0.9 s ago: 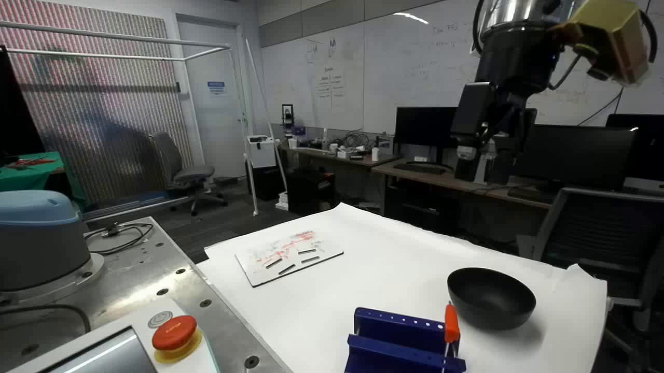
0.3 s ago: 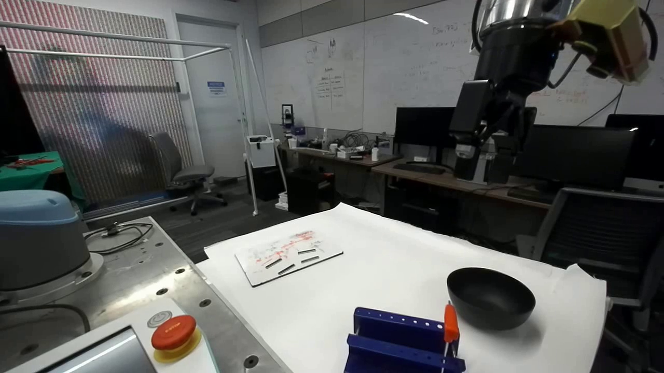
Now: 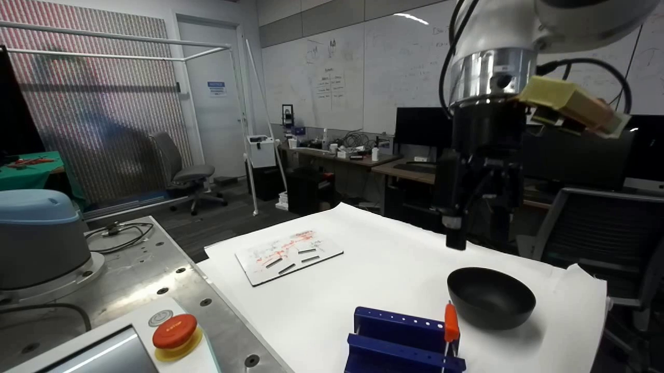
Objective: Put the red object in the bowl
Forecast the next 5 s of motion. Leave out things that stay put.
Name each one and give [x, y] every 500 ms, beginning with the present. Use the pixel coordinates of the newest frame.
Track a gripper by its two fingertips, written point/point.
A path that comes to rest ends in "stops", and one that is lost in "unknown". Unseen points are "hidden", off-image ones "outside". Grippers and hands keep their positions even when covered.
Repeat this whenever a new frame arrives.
red T-handle hex key: [450, 332] [450, 332] [450, 332] [448, 332] [446, 332] [459, 317] [482, 293] [506, 269] [509, 265] [505, 258] [500, 248]
gripper: [497, 239]/[458, 246] [460, 305]/[413, 312] [462, 320]/[410, 321] [467, 336]/[420, 336] [451, 342]/[437, 342] [449, 326]/[437, 326] [456, 285]/[443, 285] [503, 257]/[489, 258] [519, 273]/[507, 274] [511, 258]/[499, 259] [506, 250]/[495, 251]

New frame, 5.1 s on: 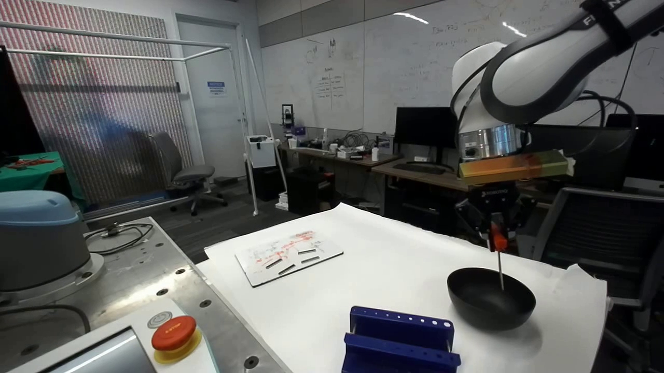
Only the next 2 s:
red T-handle hex key: [499, 248] [491, 256] [485, 275] [464, 279] [458, 281]
gripper: [505, 250]/[494, 251] [498, 258]/[487, 259] [492, 279]/[481, 280] [496, 272]/[462, 275] [481, 257]/[439, 259]

